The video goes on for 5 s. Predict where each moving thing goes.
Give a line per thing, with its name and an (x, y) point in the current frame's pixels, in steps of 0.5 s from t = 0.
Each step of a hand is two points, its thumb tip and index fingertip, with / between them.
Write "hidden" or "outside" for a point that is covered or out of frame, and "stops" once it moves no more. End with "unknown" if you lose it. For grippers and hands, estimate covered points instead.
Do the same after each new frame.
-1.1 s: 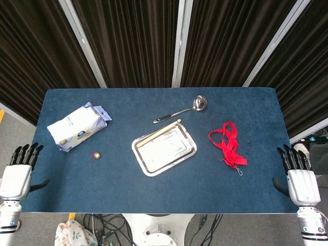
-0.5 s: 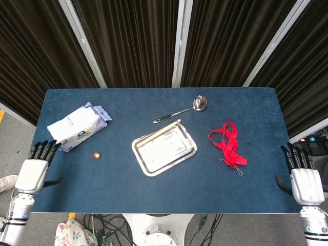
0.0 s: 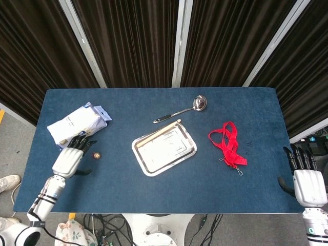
small gold bell with red string: (96, 155) (96, 155) (96, 155) (96, 155) (97, 155) (97, 155) (98, 155) (99, 155) (99, 156) (97, 161) (98, 162)
left robot hand: (92, 171)/(96, 141) (97, 166)/(102, 143) (97, 162)/(100, 149) (96, 160)/(98, 152) (96, 158)/(97, 153) (95, 158)/(96, 153) (96, 157)/(96, 153) (96, 157)/(96, 153) (96, 159)/(96, 155) (94, 162)/(94, 158) (95, 163)/(95, 160)

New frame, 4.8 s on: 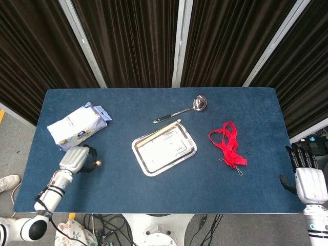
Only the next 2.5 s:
left robot hand: (95, 163)/(95, 160) (96, 162)/(95, 159) (97, 162)/(97, 158) (89, 163)/(89, 154) (75, 166)/(73, 150) (61, 170)/(57, 145)

